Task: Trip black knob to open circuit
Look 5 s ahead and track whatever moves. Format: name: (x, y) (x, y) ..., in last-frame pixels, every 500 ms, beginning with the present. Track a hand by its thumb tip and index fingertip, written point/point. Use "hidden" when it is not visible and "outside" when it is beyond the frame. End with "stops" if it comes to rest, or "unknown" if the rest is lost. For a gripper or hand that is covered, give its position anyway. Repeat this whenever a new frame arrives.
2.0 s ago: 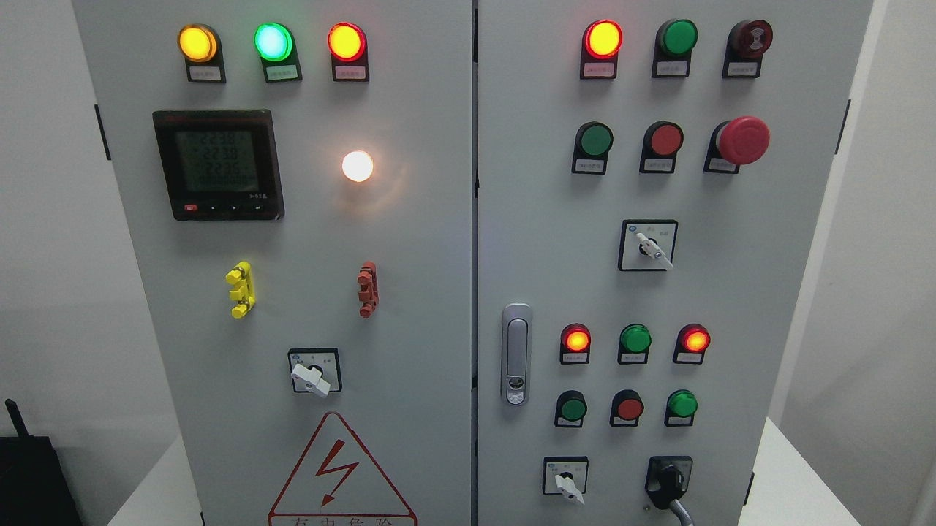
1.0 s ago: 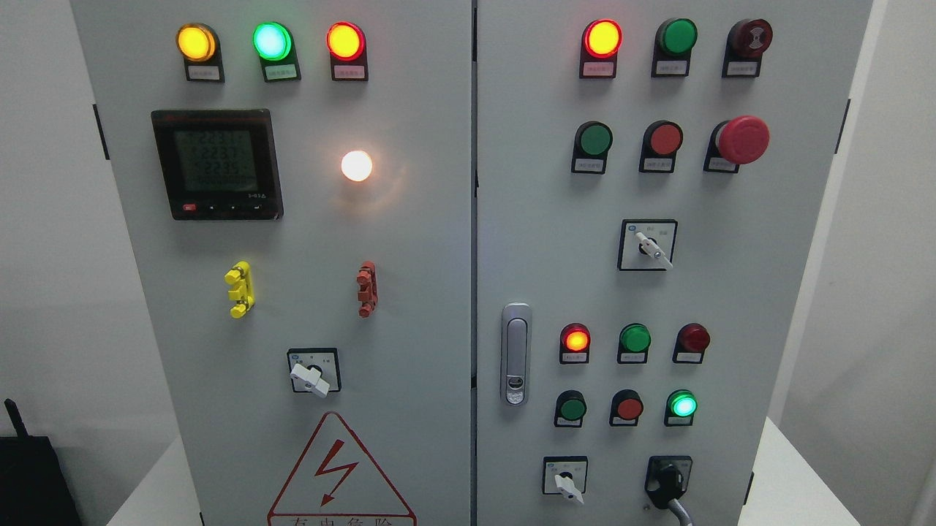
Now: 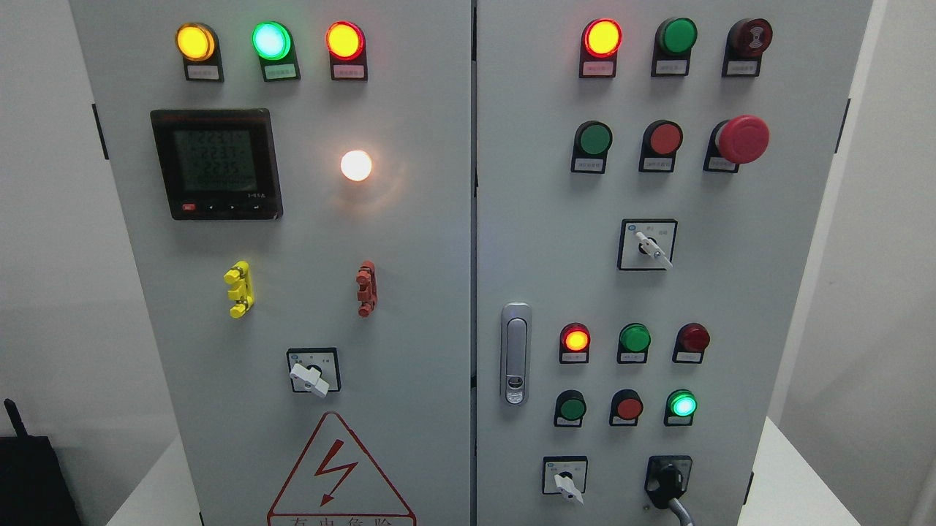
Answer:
robot hand: (683, 525)/(671, 503) (683, 525)/(671, 503) (684, 525)/(672, 503) (685, 525)/(673, 504) (686, 525)/(676, 504) (697, 525)/(685, 503) (704, 525)/(693, 504) (704, 525)/(698, 514) (705, 525)/(701, 520) outside outside

